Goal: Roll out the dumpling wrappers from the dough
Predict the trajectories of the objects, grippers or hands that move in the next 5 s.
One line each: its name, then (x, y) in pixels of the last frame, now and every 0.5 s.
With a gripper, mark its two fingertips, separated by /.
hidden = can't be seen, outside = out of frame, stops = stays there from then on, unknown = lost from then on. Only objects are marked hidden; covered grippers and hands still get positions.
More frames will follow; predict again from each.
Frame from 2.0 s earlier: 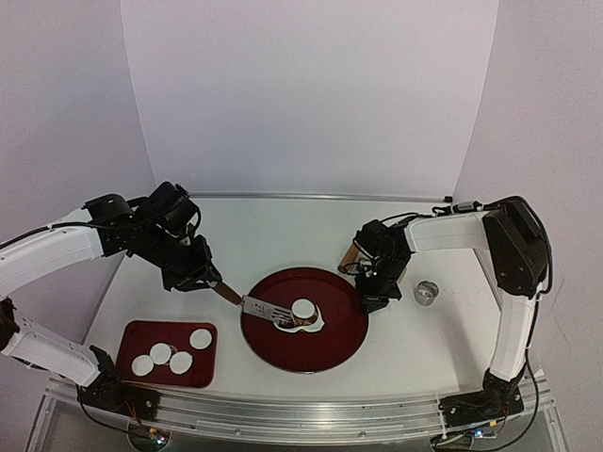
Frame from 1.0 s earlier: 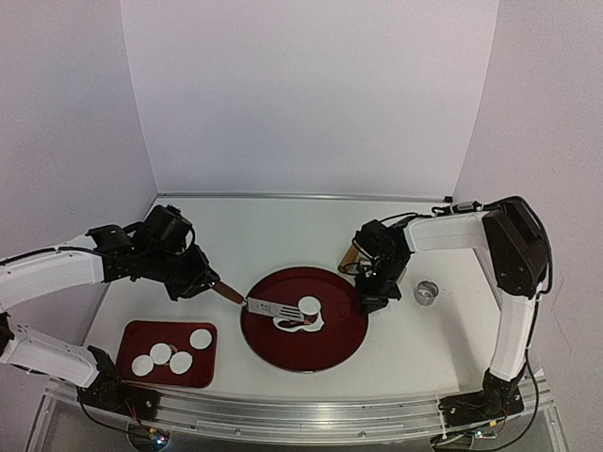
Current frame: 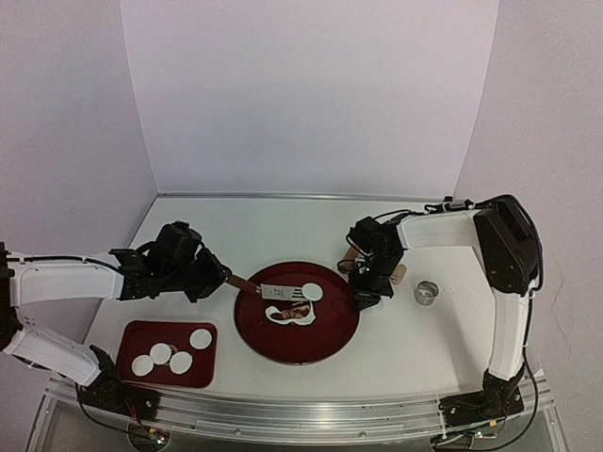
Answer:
metal spatula with wooden handle: (268, 290) (268, 281) (269, 273) (248, 278) (218, 286) (195, 293) (187, 295) (181, 297) (191, 296) (195, 296) (202, 298)
round white dough wrapper: (312, 292) (313, 282) (314, 271) (300, 281) (274, 292) (249, 298) (248, 304) (247, 310) (247, 310) (248, 310) (253, 309)
round dark red plate: (297, 313) (297, 312) (298, 312) (310, 307) (327, 302) (332, 299) (335, 296) (338, 293) stops
white dough scrap: (291, 315) (292, 315) (292, 315) (305, 309) (322, 305) (326, 302) (330, 299) (333, 296) stops
wooden dough roller: (372, 266) (372, 266) (372, 266) (373, 264) (376, 259) (378, 257) (380, 255) (382, 253) stops
left gripper: (232, 272)/(225, 282) (231, 266)/(225, 276) (229, 259)/(224, 270) (206, 259)/(200, 270) (176, 263)/(169, 274) (150, 274)/(145, 285) (145, 275)/(139, 285) (141, 274)/(135, 285) (155, 269)/(148, 279) (162, 268)/(154, 277) (167, 271)/(159, 281)
right gripper: (353, 308)/(360, 311) (353, 308)/(360, 310) (353, 307)/(360, 310) (365, 303)/(371, 306) (382, 300)/(389, 303) (386, 296)/(393, 299) (389, 294)/(395, 296) (391, 291)/(398, 293) (393, 288)/(402, 291) (394, 282)/(408, 287) (394, 280)/(409, 285)

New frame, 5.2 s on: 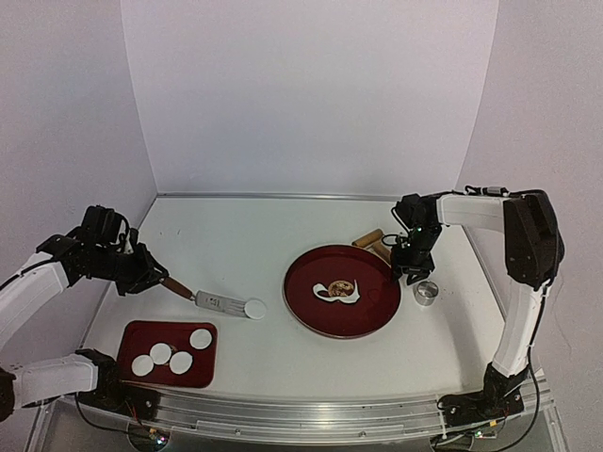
metal spatula with wooden handle: (205, 299) (214, 306) (220, 306) (214, 287) (204, 257) (194, 235) (187, 236) (187, 237) (188, 240) stops
round white dough wrapper: (255, 309) (259, 310) (266, 308) (261, 286) (253, 251) (239, 226) (231, 225) (231, 227) (231, 230) stops
rectangular red tray with wrappers: (167, 354) (167, 354) (167, 354) (167, 354) (167, 354) (167, 354) (167, 354) (164, 352) (162, 350) (167, 349) (192, 336)
left gripper: (169, 273)/(161, 283) (176, 289)/(170, 299) (180, 293)/(174, 305) (174, 277)/(168, 289) (165, 249)/(160, 261) (156, 230)/(153, 242) (148, 233)/(144, 245) stops
right gripper: (394, 280)/(409, 284) (394, 279)/(410, 282) (394, 275)/(410, 277) (355, 279)/(370, 280) (290, 287)/(301, 286) (223, 340)/(236, 343) (213, 346)/(222, 349) (208, 343)/(216, 347) (204, 342)/(212, 346) (205, 346)/(213, 351) (226, 329)/(234, 332)

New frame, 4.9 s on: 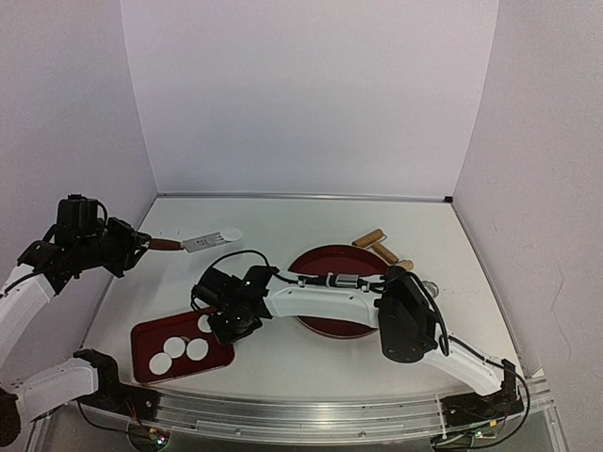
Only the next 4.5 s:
metal spatula with wooden handle: (189, 243) (187, 243) (183, 255) (172, 276) (164, 277) (177, 249) (186, 239) (194, 242) (192, 250) (192, 250)
round white dough wrapper: (232, 234) (231, 233) (228, 249) (215, 277) (204, 291) stops
rectangular red tray with wrappers: (182, 345) (215, 313) (229, 294) stops
left gripper: (151, 236)/(147, 249) (149, 236)/(145, 248) (145, 247)/(141, 258) (137, 262)/(131, 273) (133, 255)/(127, 264) (150, 226)/(143, 234) (156, 224)/(150, 232) (163, 238)/(156, 250) (159, 247)/(139, 280) (122, 188)/(123, 202)
right gripper: (218, 340)/(226, 344) (247, 304)/(254, 306) (259, 287)/(269, 289) (255, 277)/(269, 279) (279, 243)/(289, 247) (359, 223)/(370, 226) (411, 220)/(422, 224) (437, 218)/(446, 224) (448, 216)/(455, 223) (460, 217)/(465, 233)

